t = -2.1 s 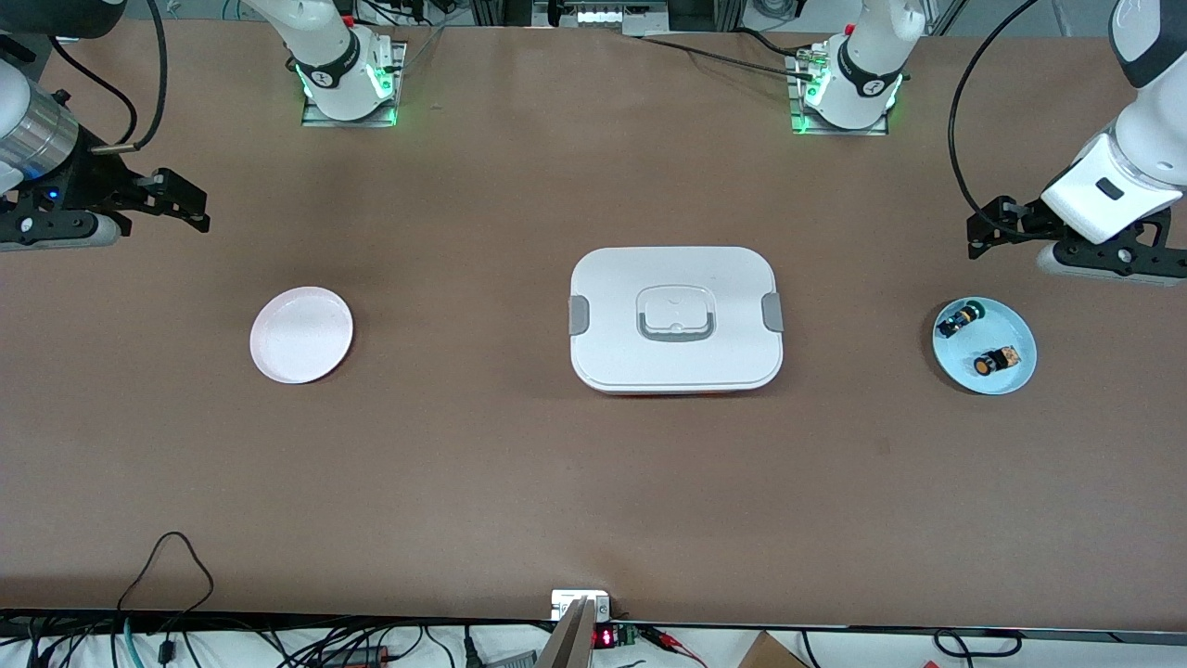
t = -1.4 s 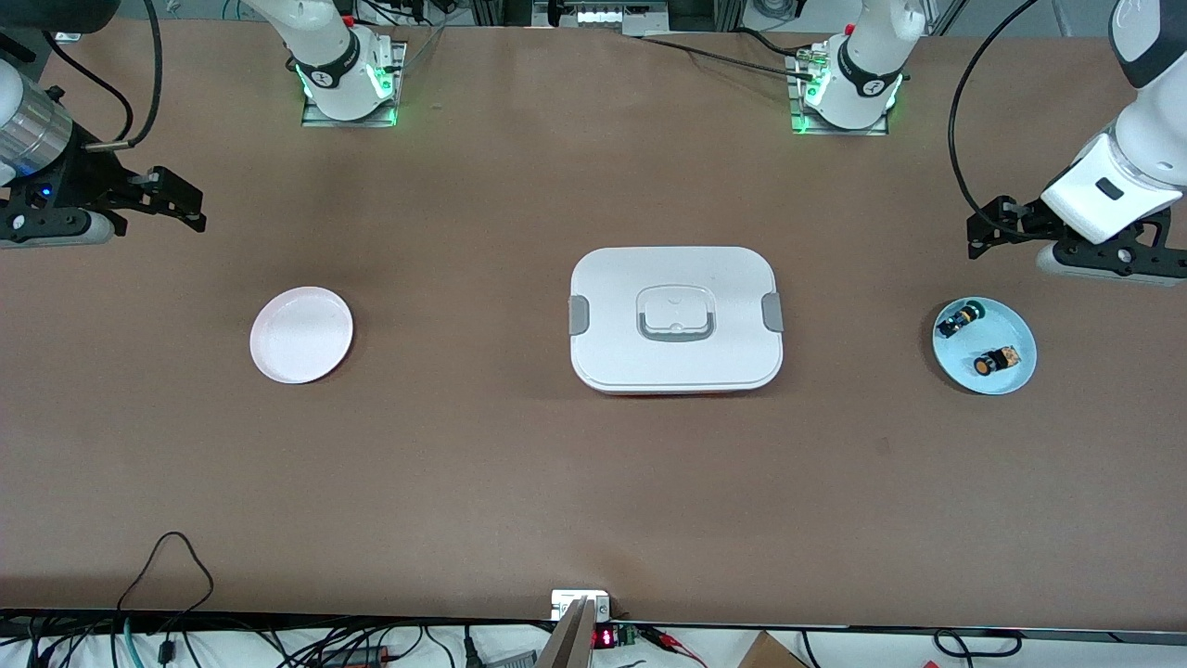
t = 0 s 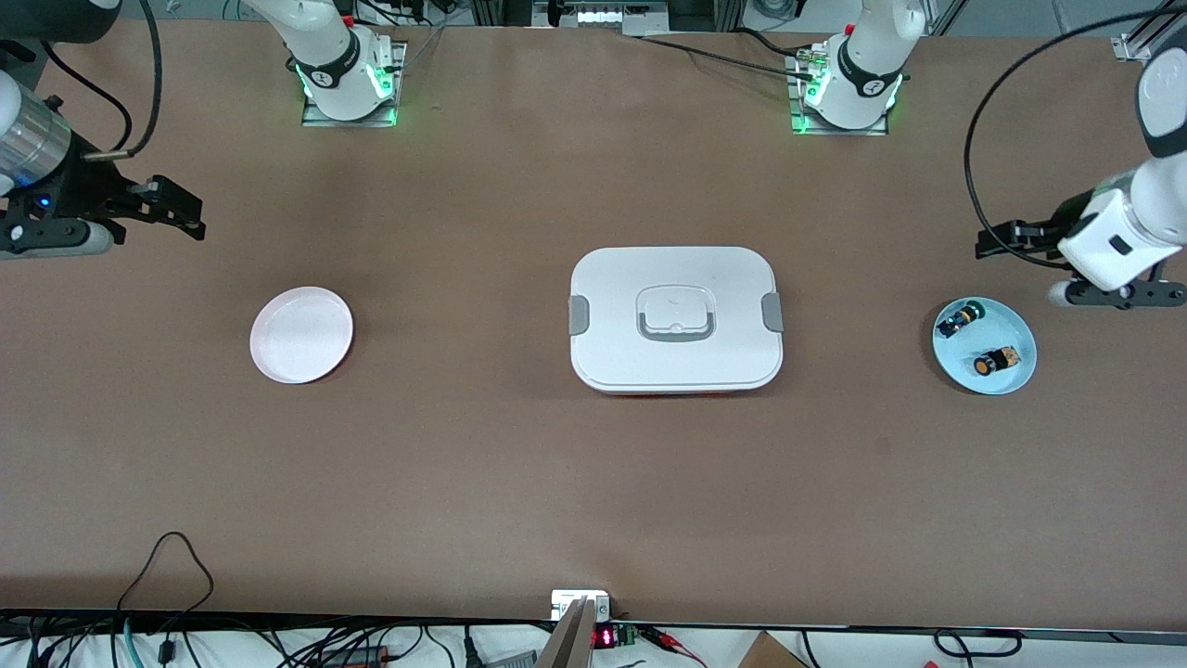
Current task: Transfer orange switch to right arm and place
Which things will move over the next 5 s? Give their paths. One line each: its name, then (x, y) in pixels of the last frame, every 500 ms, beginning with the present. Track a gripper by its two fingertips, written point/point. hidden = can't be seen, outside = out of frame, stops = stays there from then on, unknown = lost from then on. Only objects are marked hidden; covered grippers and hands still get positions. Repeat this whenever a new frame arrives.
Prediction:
orange and black switch: (998, 360) (998, 360) (998, 360) (998, 360) (998, 360) (998, 360) (1000, 360) (1011, 359) (980, 325) (878, 280) (781, 263)
robot's left gripper: (980, 253)/(1045, 253) (1012, 304)/(1071, 293) (1009, 349)/(1060, 336) (998, 374)/(1044, 360) (986, 377)/(1030, 364) (976, 368)/(1018, 355) (977, 367)/(1009, 357) (999, 367)/(1037, 364) (964, 324)/(1002, 329) (855, 262)/(873, 287) (741, 232)/(741, 281)
robot's right gripper: (126, 238)/(199, 235) (154, 253)/(223, 251) (218, 301)/(280, 296) (239, 315)/(298, 309) (247, 328)/(304, 322) (252, 333)/(309, 327) (252, 334)/(309, 327) (271, 327)/(326, 321) (334, 313)/(376, 308) (411, 284)/(422, 282) (438, 269)/(430, 278)

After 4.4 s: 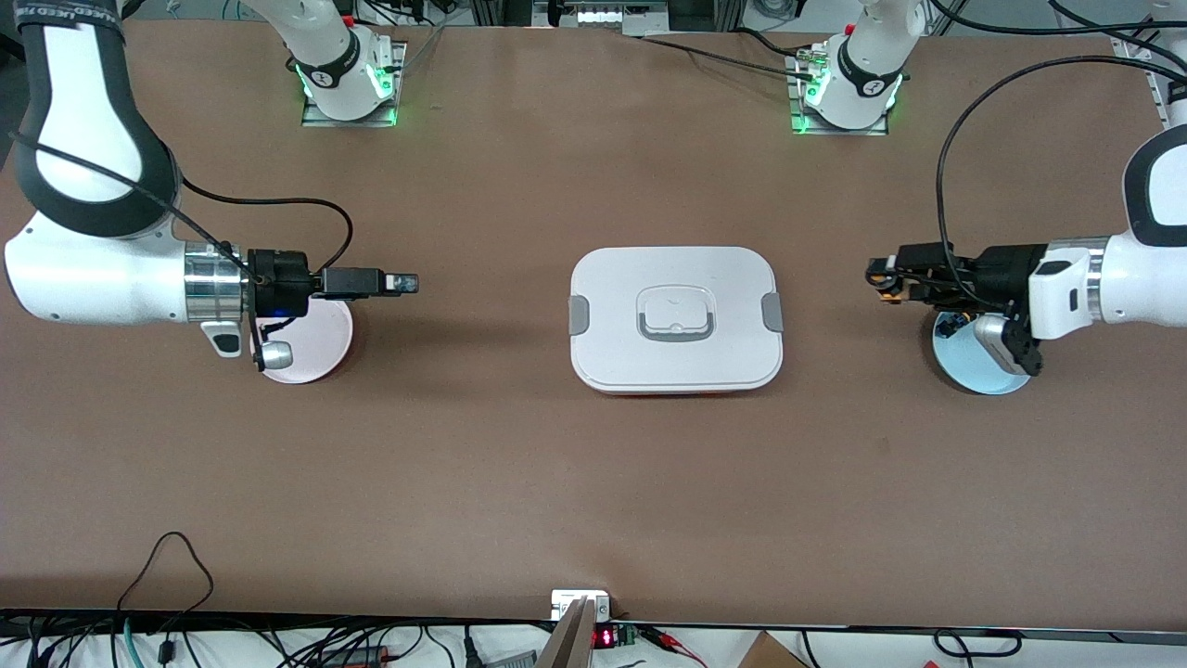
orange and black switch: (888, 282) (792, 264) (695, 247) (598, 229) (574, 228) (556, 228) (555, 228) (555, 228) (555, 228) (555, 229) (544, 231)
robot's left gripper: (866, 267)/(886, 290) (754, 232)/(754, 280) (670, 219)/(660, 276) (589, 203)/(583, 262) (546, 199)/(545, 258) (548, 201)/(547, 260) (548, 202)/(547, 260) (548, 202)/(548, 260) (549, 203)/(548, 261) (554, 198)/(553, 268) (578, 183)/(571, 262)
robot's right gripper: (404, 288)/(419, 284) (436, 272)/(429, 278) (468, 241)/(464, 262) (497, 237)/(488, 258) (528, 246)/(521, 245) (543, 240)/(541, 244) (544, 234)/(541, 238) (560, 230)/(558, 233) stops

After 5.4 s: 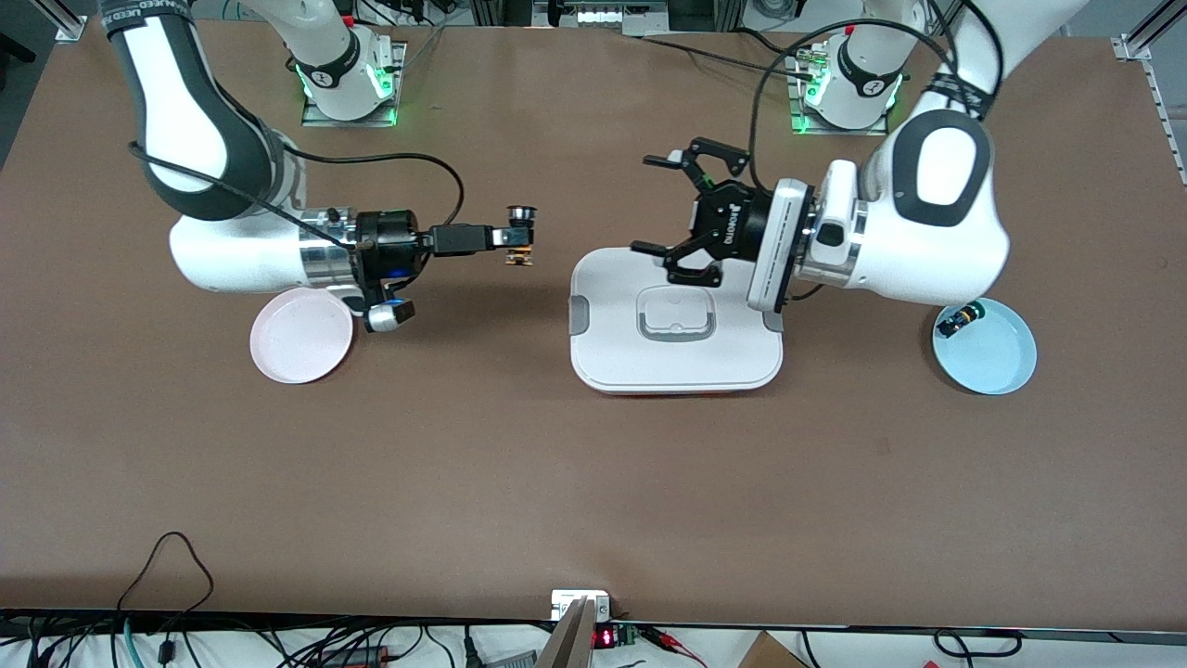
orange and black switch: (521, 234) (479, 230) (425, 236) (360, 263) (316, 299) hidden hidden hidden (306, 330) stops
robot's left gripper: (643, 163)/(630, 242) (729, 154)/(735, 220) (829, 204)/(871, 247) (928, 243)/(993, 266) (948, 268)/(1025, 282) (966, 226)/(1043, 235) (967, 230)/(1042, 236) (975, 259)/(1050, 264) (972, 294)/(1047, 300) (992, 297)/(1068, 300) (994, 279)/(1072, 283)
robot's right gripper: (530, 237)/(531, 237) (475, 234)/(481, 227) (434, 240)/(446, 226) (352, 275)/(365, 254) (299, 320)/(309, 296) (287, 338)/(293, 315) (281, 346)/(286, 325) (298, 346)/(302, 325) (295, 356)/(303, 320) (262, 360)/(289, 314) (259, 322)/(306, 288)

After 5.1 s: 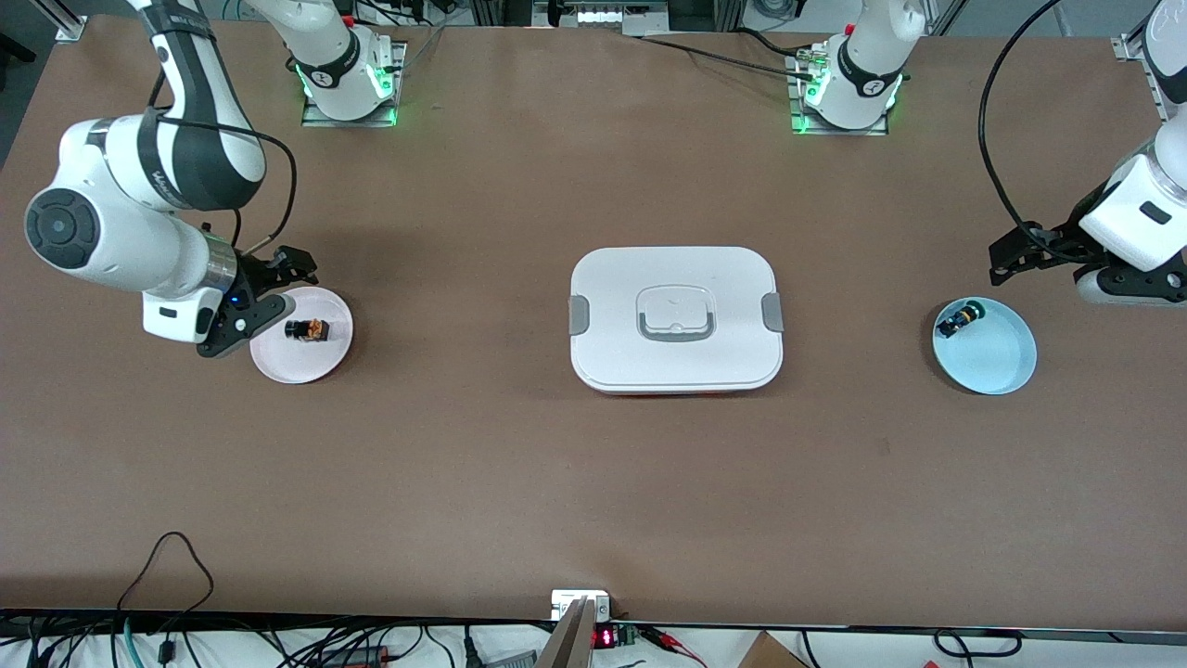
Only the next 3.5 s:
robot's right gripper: (262, 310)/(310, 280) (228, 246)/(286, 229) (181, 262)/(247, 253) (110, 248)/(184, 251) (126, 258)/(198, 260) (111, 240)/(185, 242) stops

